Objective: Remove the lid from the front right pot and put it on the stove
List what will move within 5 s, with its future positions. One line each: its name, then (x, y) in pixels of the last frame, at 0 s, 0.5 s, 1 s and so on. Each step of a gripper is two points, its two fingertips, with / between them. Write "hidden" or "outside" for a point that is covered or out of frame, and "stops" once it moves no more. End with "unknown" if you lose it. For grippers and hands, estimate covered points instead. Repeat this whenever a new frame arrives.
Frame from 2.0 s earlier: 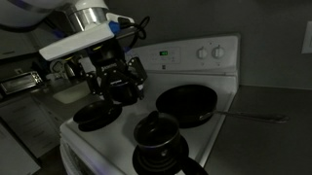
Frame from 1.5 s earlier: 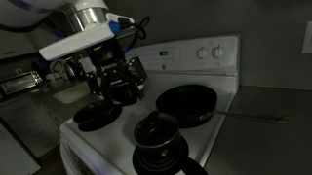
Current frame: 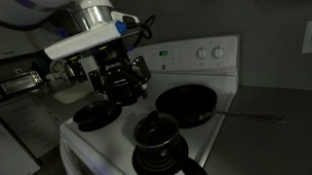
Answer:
black two-finger gripper: (114, 106)/(146, 98) (77, 91)/(105, 82) (81, 91)/(108, 81) (130, 105)/(159, 98) (161, 117)/(191, 113) (167, 113)/(198, 110) (167, 107)/(199, 103) (155, 105)/(185, 99) (137, 104)/(164, 99) (135, 111)/(162, 108) (136, 116)/(161, 114)

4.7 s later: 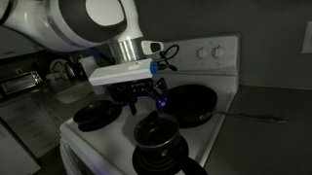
glass lid with black knob: (156, 129) (156, 129) (156, 129) (156, 129) (158, 129) (159, 124) (157, 117) (146, 110) (136, 108) (130, 113) (124, 120)
black two-finger gripper: (134, 115)/(161, 113) (137, 118)/(161, 116) (141, 121)/(161, 118) (146, 121)/(158, 119) (150, 120)/(159, 118) (151, 116)/(160, 113) (148, 110)/(158, 107) (139, 105)/(148, 102) (129, 104)/(138, 101) (123, 109)/(131, 107) (118, 116)/(126, 114)

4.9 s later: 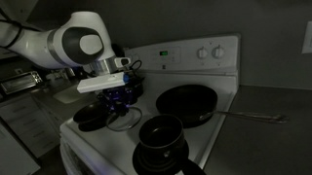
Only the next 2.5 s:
glass lid with black knob: (124, 118) (125, 129) (128, 130) (131, 130) (132, 128) (138, 126)
black two-finger gripper: (118, 114)/(126, 112) (120, 125)/(128, 122) (122, 127)/(132, 125) (123, 127)/(138, 125) (122, 123)/(145, 119) (123, 110)/(146, 108)

